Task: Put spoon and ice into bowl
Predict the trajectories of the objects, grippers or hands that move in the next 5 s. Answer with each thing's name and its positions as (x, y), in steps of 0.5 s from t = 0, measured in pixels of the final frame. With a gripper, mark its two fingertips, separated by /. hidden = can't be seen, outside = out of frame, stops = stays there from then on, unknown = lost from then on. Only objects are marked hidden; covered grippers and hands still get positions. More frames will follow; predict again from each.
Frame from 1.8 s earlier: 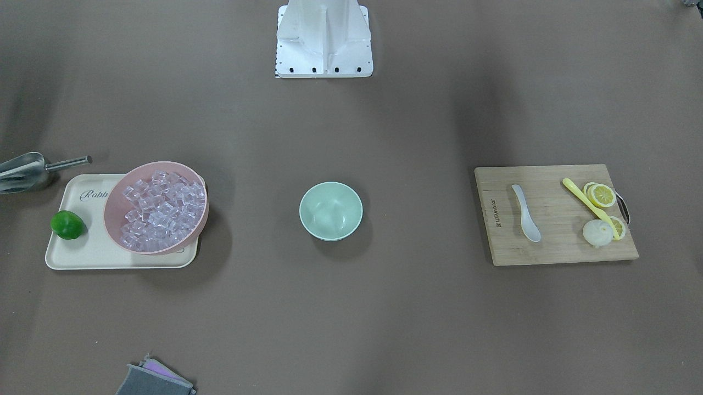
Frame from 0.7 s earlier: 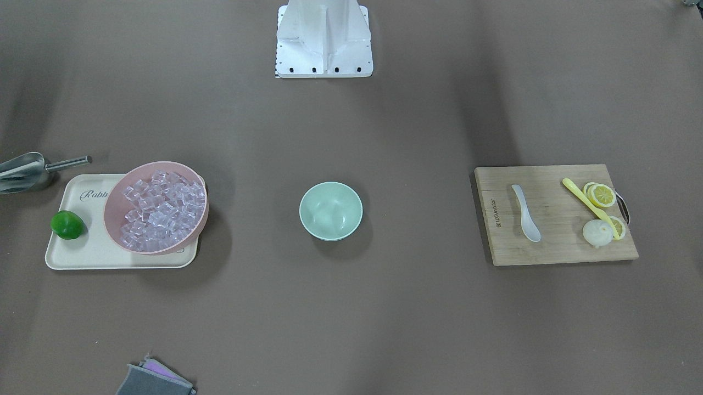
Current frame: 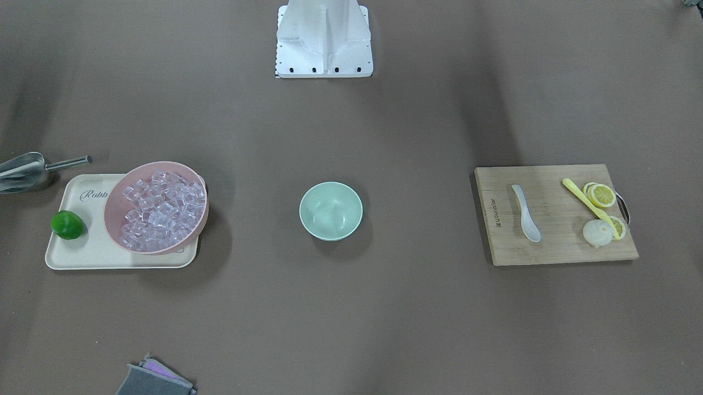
robot's left gripper: outside outside outside/(683, 95) (671, 147)/(632, 131) (618, 176)/(578, 161) (596, 192)/(557, 177) (576, 193)/(539, 180) (550, 201)/(519, 191) (534, 207)/(513, 201) (531, 208)/(514, 203) (522, 207)/(516, 205)
robot's right gripper: outside outside outside outside (75, 161)/(32, 190) (137, 171)/(101, 195) (146, 175)/(112, 198) (148, 175)/(114, 198) stops

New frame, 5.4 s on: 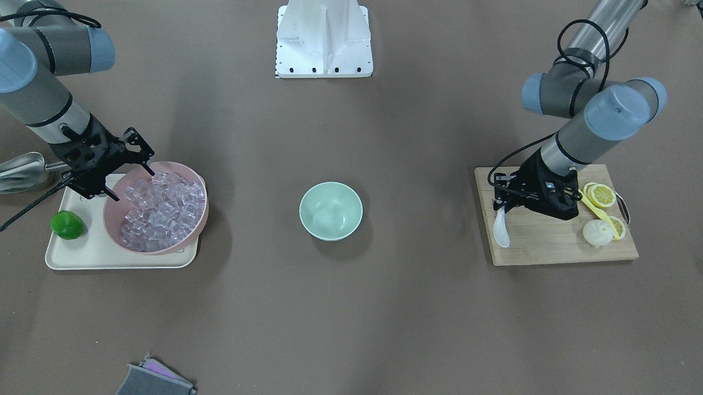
white ceramic spoon: (501, 224) (383, 211) (331, 210) stops
robot's left gripper: (498, 210)/(492, 208) (382, 195)/(376, 193) (333, 196)/(326, 194) (345, 201)/(317, 192) (360, 204)/(321, 192) (364, 206)/(325, 194) (368, 208)/(330, 196) stops
robot's right gripper: (152, 175)/(119, 198) (152, 176)/(119, 199) (152, 180)/(118, 202) (154, 183)/(121, 205) (150, 190)/(121, 209) stops

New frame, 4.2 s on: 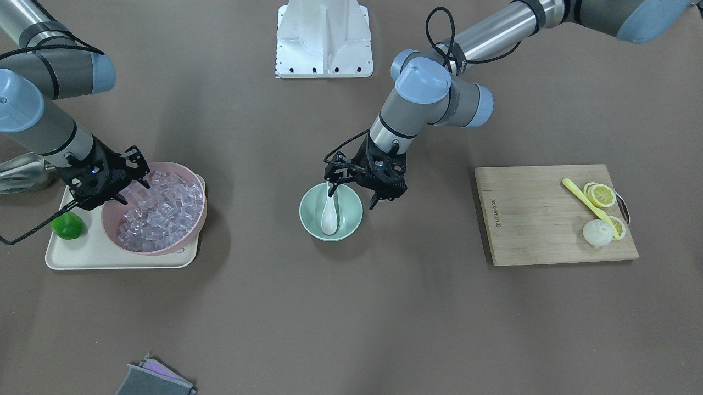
clear ice cube: (135, 192) (137, 191) (138, 190) (188, 191) (261, 193) (320, 196) (320, 207) (321, 219) stops
robot's left gripper: (368, 208)/(331, 196) (368, 208)/(331, 196) (368, 207)/(331, 195) (399, 205)/(363, 190) (498, 199)/(462, 181) (586, 191)/(548, 169) (605, 187)/(567, 167) (648, 176)/(609, 156) (674, 161)/(636, 144) (682, 147)/(644, 132) (692, 146)/(654, 135)
robot's right gripper: (149, 186)/(125, 202) (150, 187)/(132, 199) (147, 184)/(129, 197) (188, 194)/(168, 206) (278, 194)/(258, 203) (335, 197)/(314, 205) (341, 197)/(304, 211) (249, 196)/(209, 215) (85, 188)/(42, 213) outside outside

